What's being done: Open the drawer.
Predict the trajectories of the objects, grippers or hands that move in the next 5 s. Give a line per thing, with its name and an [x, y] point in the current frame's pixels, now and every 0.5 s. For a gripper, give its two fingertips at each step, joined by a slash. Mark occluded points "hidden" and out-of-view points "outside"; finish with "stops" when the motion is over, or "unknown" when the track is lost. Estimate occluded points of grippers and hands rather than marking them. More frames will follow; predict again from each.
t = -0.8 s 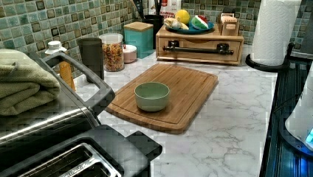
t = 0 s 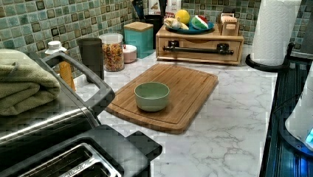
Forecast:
black robot gripper: [140, 19]/[143, 16] [150, 29]/[153, 23] [162, 41]/[164, 32] [183, 47]/[183, 37] [188, 44]/[189, 35] [189, 49]/[190, 39] [186, 48]/[188, 39] [187, 56]/[189, 46] [191, 63]/[193, 52] [193, 66]/[194, 54] [191, 71]/[193, 58]

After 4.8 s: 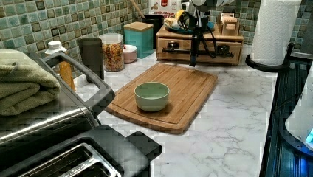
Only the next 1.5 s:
wooden drawer with black handle: [199, 46] [198, 52] [198, 57] [198, 59]
black robot gripper: [192, 66]/[194, 54] [190, 77]/[192, 63] [187, 84]/[189, 70] [183, 86]/[186, 72]

